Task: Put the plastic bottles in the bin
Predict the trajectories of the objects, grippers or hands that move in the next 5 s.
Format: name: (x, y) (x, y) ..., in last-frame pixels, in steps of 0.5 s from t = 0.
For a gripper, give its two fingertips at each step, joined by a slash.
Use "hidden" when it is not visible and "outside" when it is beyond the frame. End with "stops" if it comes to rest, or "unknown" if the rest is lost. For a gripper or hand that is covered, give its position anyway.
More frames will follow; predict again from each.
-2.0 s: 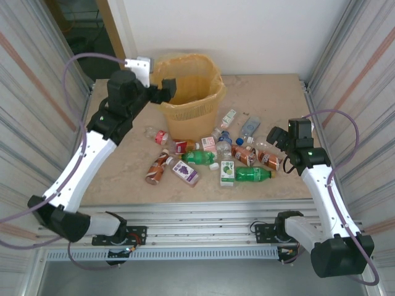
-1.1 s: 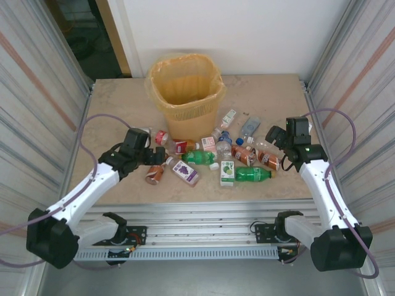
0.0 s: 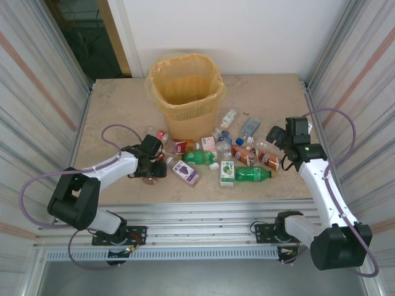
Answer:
brown coffee bottle: (155, 168) (151, 168) (143, 148) (154, 90) (174, 52) (192, 54) (199, 77) (203, 94) (204, 99) stops
robot's left gripper: (146, 173)/(162, 173) (146, 178)/(158, 177) (140, 157)/(152, 156) (146, 103)/(159, 103) (172, 63)/(184, 63) (189, 66)/(200, 65) (193, 79)/(204, 77) (190, 81)/(209, 77) (185, 71)/(205, 69) (157, 67)/(181, 64) (118, 81)/(142, 75)

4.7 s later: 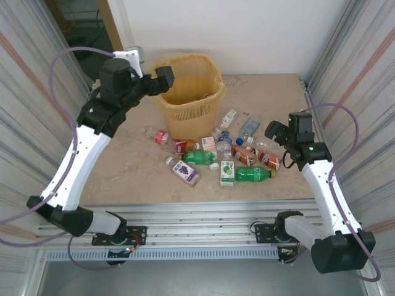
clear bottle with red label: (160, 137) (160, 137) (160, 137) (160, 137) (160, 137) (160, 137) (158, 138) (155, 138) (152, 139) (147, 139) (141, 136)
robot's left gripper: (144, 73)/(169, 70) (103, 95)/(126, 85) (117, 120)/(135, 107) (136, 132)/(152, 120) (141, 138)/(156, 126) (143, 137)/(158, 125) (149, 141)/(164, 130) (150, 142)/(163, 132) (147, 144)/(158, 134) (143, 144)/(151, 136) (137, 136)/(145, 129)
robot's right gripper: (273, 129)/(294, 140) (268, 132)/(289, 142) (267, 135)/(289, 143) (269, 136)/(291, 145) (267, 137)/(289, 145) stops

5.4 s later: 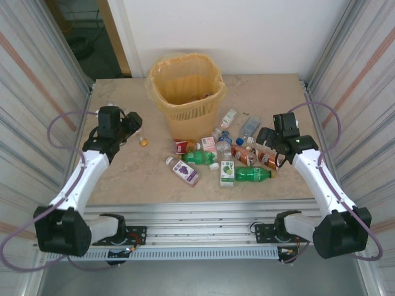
clear bottle with red label: (134, 128) (144, 100) (155, 72) (170, 63) (177, 73) (191, 96) (191, 96) (191, 96) (191, 96) (191, 96) hidden
green soda bottle: (254, 175) (254, 175) (254, 175) (254, 175) (254, 175) (254, 175) (254, 175) (254, 175) (253, 176) (252, 177) (245, 161)
robot's left gripper: (127, 125)/(137, 118) (124, 109)/(135, 103) (144, 64)/(156, 62) (166, 54)/(178, 54) (172, 64)/(185, 67) (170, 66)/(187, 70) (167, 68)/(189, 74) (160, 85)/(183, 91) (153, 98)/(176, 100) (152, 105)/(174, 105) (155, 106)/(176, 105)
robot's right gripper: (264, 137)/(286, 145) (261, 136)/(282, 144) (261, 136)/(282, 144) (271, 139)/(291, 150) (272, 156)/(289, 171) (259, 167)/(273, 184) (246, 168)/(260, 184) (245, 166)/(259, 181) (246, 170)/(259, 184) (246, 173)/(256, 183) (247, 160)/(259, 166)

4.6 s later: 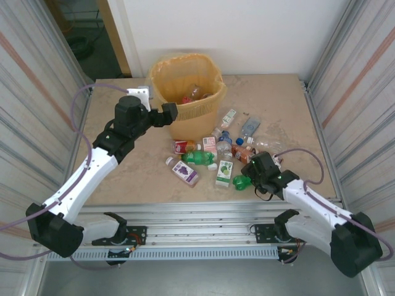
green soda bottle: (252, 178) (243, 157) (234, 137) (225, 132) (222, 129) (214, 114) (195, 88) (177, 62) (182, 78) (187, 91) (189, 96)
robot's left gripper: (152, 106)/(174, 105) (159, 104)/(179, 103) (199, 91)/(215, 97) (219, 105)/(229, 114) (227, 112)/(231, 116) (219, 100)/(223, 103) (181, 55)/(187, 56) (167, 39)/(173, 39) (177, 59)/(182, 58) (180, 72)/(192, 71) (175, 66)/(192, 66)
robot's right gripper: (246, 171)/(257, 181) (244, 155)/(257, 159) (228, 133)/(241, 128) (217, 131)/(229, 123) (213, 131)/(225, 123) (213, 131)/(233, 120) (232, 129)/(255, 125) (239, 133)/(263, 135) (237, 146)/(260, 151) (230, 156)/(252, 162) (223, 165)/(244, 170)

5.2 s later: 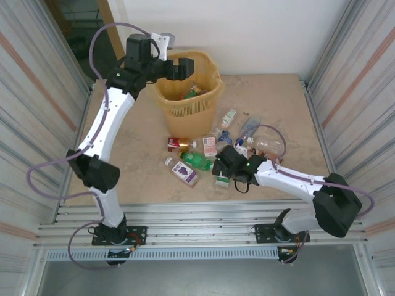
clear bottle with lime label: (225, 171) (225, 171) (224, 171) (225, 169) (227, 161) (228, 151) (222, 139) (211, 129) (205, 127) (200, 124) (193, 111)
robot's left gripper: (173, 62)/(193, 65) (161, 92)/(181, 93) (153, 98)/(173, 98) (155, 100)/(175, 99) (157, 101)/(176, 99) (161, 103)/(180, 102) (172, 108)/(191, 109) (186, 115)/(204, 121) (196, 120)/(209, 124) (201, 120)/(208, 122) (192, 111)/(200, 114)
robot's right gripper: (219, 168)/(240, 172) (213, 171)/(234, 174) (216, 176)/(232, 178) (218, 176)/(232, 178) (227, 169)/(241, 171) (227, 163)/(242, 164) (216, 147)/(231, 144) (204, 140)/(217, 133) (195, 133)/(208, 125) (192, 135)/(212, 123) (201, 131)/(223, 120)

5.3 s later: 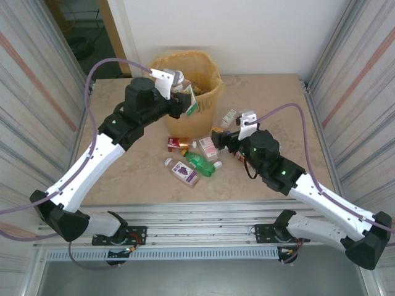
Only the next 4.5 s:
clear bottle with lime label: (185, 95) (180, 87) (176, 79) (172, 74) (171, 81) (173, 91) stops
robot's left gripper: (181, 91)/(190, 94) (162, 58)/(172, 60) (169, 57)/(178, 59) (168, 68)/(177, 69) (164, 71)/(174, 73) (160, 69)/(176, 72) (164, 63)/(185, 69) (154, 73)/(178, 80) (133, 109)/(158, 109) (125, 126)/(148, 120)
robot's right gripper: (216, 127)/(240, 119) (238, 127)/(263, 129) (250, 132)/(274, 139) (257, 134)/(280, 143) (259, 137)/(283, 145) (260, 138)/(283, 146) (258, 139)/(281, 146) (252, 142)/(275, 149) (233, 150)/(256, 151) (202, 160)/(225, 156)

